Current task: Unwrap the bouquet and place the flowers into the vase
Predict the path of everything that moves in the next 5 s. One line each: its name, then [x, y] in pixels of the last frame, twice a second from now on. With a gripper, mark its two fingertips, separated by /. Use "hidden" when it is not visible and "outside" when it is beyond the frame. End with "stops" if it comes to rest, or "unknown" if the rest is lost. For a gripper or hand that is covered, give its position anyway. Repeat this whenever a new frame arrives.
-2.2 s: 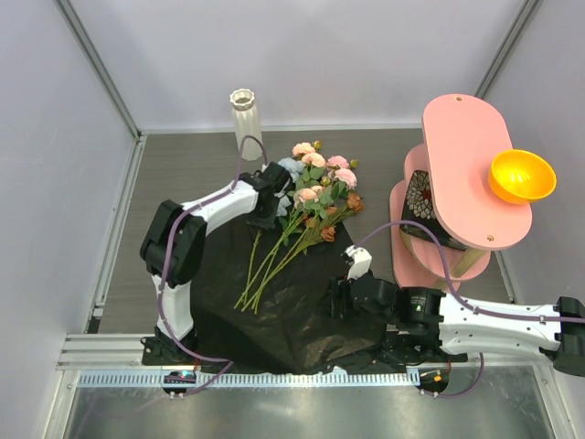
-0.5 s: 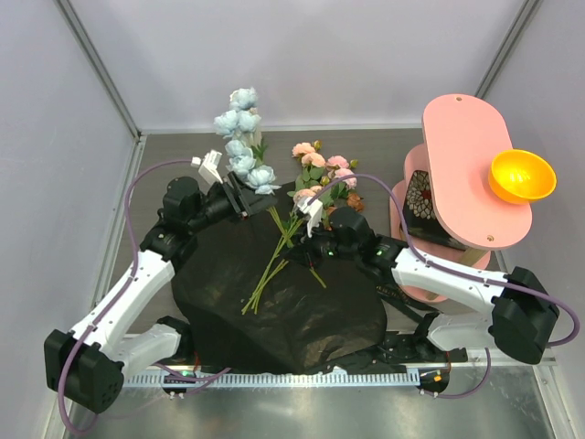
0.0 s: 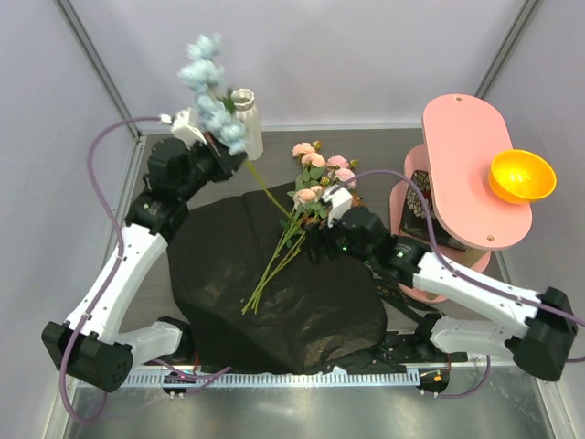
blue flower stem: [229, 117] [207, 67] [192, 28] [207, 43] [219, 57] [211, 68] stops
short peach rose stem: [292, 230] [292, 230] [292, 230] [292, 230] [292, 230] [292, 230] [292, 230] [289, 226] [273, 197] [259, 177] [246, 156]
robot's left gripper: [244, 153]/[245, 153] [198, 52]/[198, 52] [196, 35]/[197, 35] [211, 47]/[211, 47] [204, 87]/[233, 73] [201, 142]/[230, 130] [224, 234]/[247, 226] [228, 235]/[250, 229] [232, 230]/[253, 224] [260, 205]/[269, 199] [269, 199]/[271, 198]
robot's right gripper: [302, 247]/[326, 232] [336, 250]/[362, 241] [338, 253]/[365, 243] [338, 254]/[364, 244] [333, 255]/[359, 245] [304, 242]/[327, 246] [282, 239]/[290, 243] [280, 241]/[282, 243] [276, 212]/[278, 213] [258, 222]/[260, 221] [261, 220]/[262, 219]

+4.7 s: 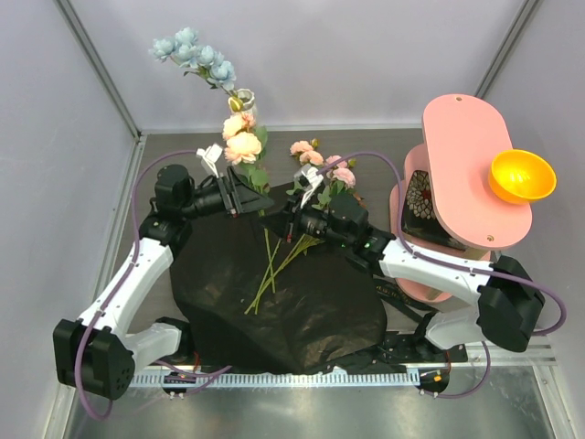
short peach rose stem: [254, 174] [233, 131] [207, 73] [203, 30] [212, 26] [227, 49] [236, 63] [235, 60] stops
long peach rose stem: [292, 204] [292, 204] [292, 204] [292, 204] [292, 204] [292, 204] [292, 204] [292, 204] [292, 204] [290, 204] [278, 178]
robot's left gripper: [267, 206]/[274, 201] [266, 183]/[266, 183] [225, 94]/[226, 94] [219, 28]/[220, 28] [210, 16]/[211, 16] [210, 40]/[237, 35] [201, 90]/[233, 80] [239, 199]/[258, 190] [244, 262]/[260, 251] [247, 259]/[263, 249] [248, 258]/[263, 248]
robot's right gripper: [259, 219]/[261, 218] [259, 224]/[272, 211] [311, 207]/[339, 195] [325, 220]/[354, 210] [325, 222]/[354, 212] [320, 224]/[349, 215] [300, 231]/[327, 228] [287, 241]/[306, 249] [280, 223]/[294, 229] [281, 221]/[286, 223] [286, 193]/[287, 193]

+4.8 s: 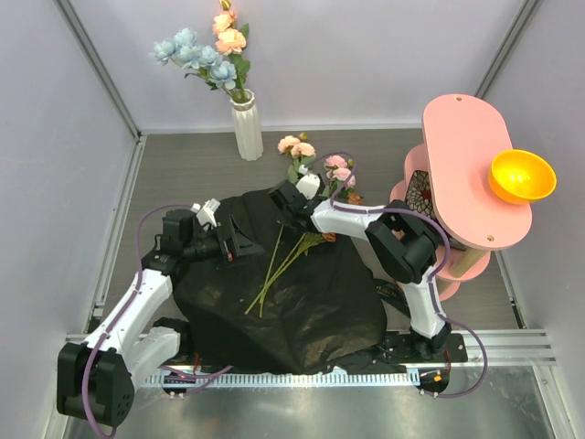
long peach rose stem: [286, 204] [268, 145] [240, 150] [245, 156] [241, 126] [188, 45] [191, 12] [200, 22] [210, 32] [218, 46] [212, 50]
robot's left gripper: [248, 259]/[263, 249] [249, 246]/[262, 239] [268, 215]/[274, 221] [277, 202]/[283, 204] [276, 166]/[277, 166] [208, 63]/[209, 63] [205, 10]/[205, 10] [205, 10]/[205, 10] [203, 43]/[229, 38] [210, 133]/[238, 123] [224, 205]/[248, 198]
robot's right gripper: [287, 217]/[287, 217] [284, 158]/[284, 158] [268, 207]/[268, 207] [280, 222]/[280, 222] [292, 227]/[307, 212] [322, 228]/[342, 214] [325, 231]/[346, 217] [325, 233]/[346, 219] [322, 234]/[342, 221] [304, 230]/[324, 230] [281, 245]/[295, 254]

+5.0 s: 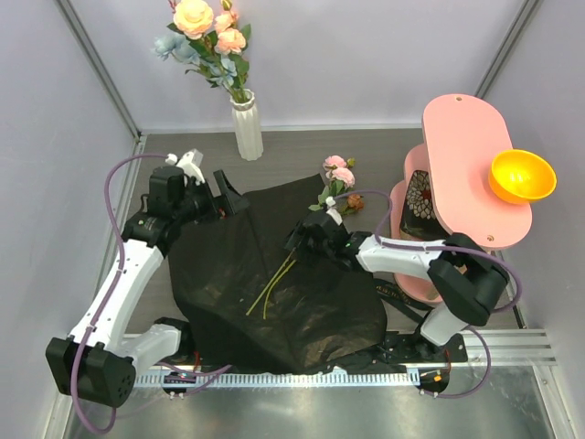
long peach rose stem: [211, 50] [211, 50] [211, 50] [211, 50] [211, 50] [211, 50] [211, 50] [211, 49] [209, 49] [203, 50] [197, 51]
pink rose stem: [314, 221] [314, 221] [307, 213] [279, 179] [253, 146] [233, 114] [197, 51] [189, 14] [201, 14] [220, 30] [233, 46]
robot's left gripper: [224, 209]/[248, 201] [224, 222]/[248, 217] [225, 223]/[249, 218] [245, 215]/[260, 212] [282, 214]/[284, 217] [279, 183]/[279, 183] [217, 75]/[218, 75] [209, 23]/[210, 22] [211, 18]/[212, 18] [216, 38]/[227, 37] [221, 111]/[251, 106]
robot's right gripper: [280, 247]/[293, 256] [280, 251]/[290, 258] [286, 249]/[287, 249] [289, 210]/[289, 210] [282, 250]/[282, 249] [289, 244]/[302, 231] [329, 224]/[353, 220] [325, 231]/[348, 227] [323, 232]/[346, 228] [315, 236]/[337, 232] [298, 243]/[319, 247]

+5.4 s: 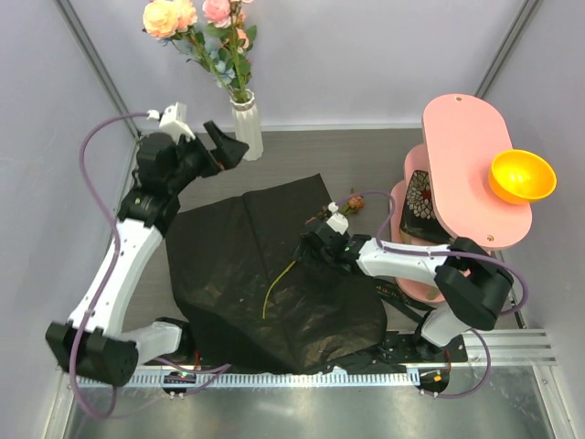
pink rose stem: [231, 47] [224, 49] stops
rust-brown rose stem: [314, 241] [311, 240] [299, 210] [287, 203] [268, 168] [254, 99] [264, 41] [268, 32] [263, 37] [257, 40] [257, 42]
robot's left gripper: [222, 153]/[248, 145] [235, 233]/[255, 233] [245, 233]/[264, 231] [283, 231]/[289, 232] [286, 217]/[287, 217] [257, 138]/[258, 138] [261, 57]/[262, 57] [262, 47]/[263, 47] [260, 50]/[261, 50] [254, 47]/[255, 47] [254, 46]/[254, 46]
robot's right gripper: [293, 256]/[307, 263] [285, 261]/[289, 264] [286, 245]/[287, 245] [280, 254]/[280, 254] [285, 254]/[293, 247] [317, 235]/[340, 226] [318, 241]/[342, 232] [316, 242]/[341, 233] [315, 243]/[340, 234] [309, 244]/[333, 235] [304, 244]/[328, 235]

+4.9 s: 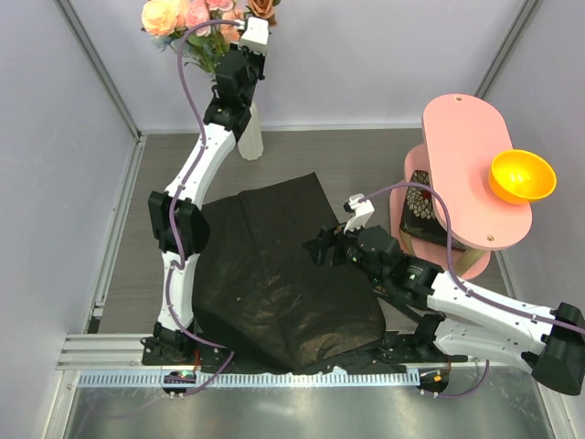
blue flower stem: [205, 66] [196, 79] [198, 77] [204, 71] stops
long peach rose stem: [194, 51] [187, 64] [192, 63] [200, 58] stops
rust-brown rose stem: [257, 42] [256, 44] [254, 44] [250, 40] [246, 39] [243, 38] [244, 37] [243, 33] [239, 29] [232, 31] [235, 35]
robot's left gripper: [254, 46]/[255, 46] [260, 51]/[261, 51] [263, 51]/[263, 51] [256, 44]/[257, 44] [249, 39]/[250, 39] [249, 41]/[250, 41] [251, 39]/[251, 39] [249, 35]/[250, 35] [249, 34]/[250, 34] [232, 40]/[233, 39] [244, 39]/[245, 39]

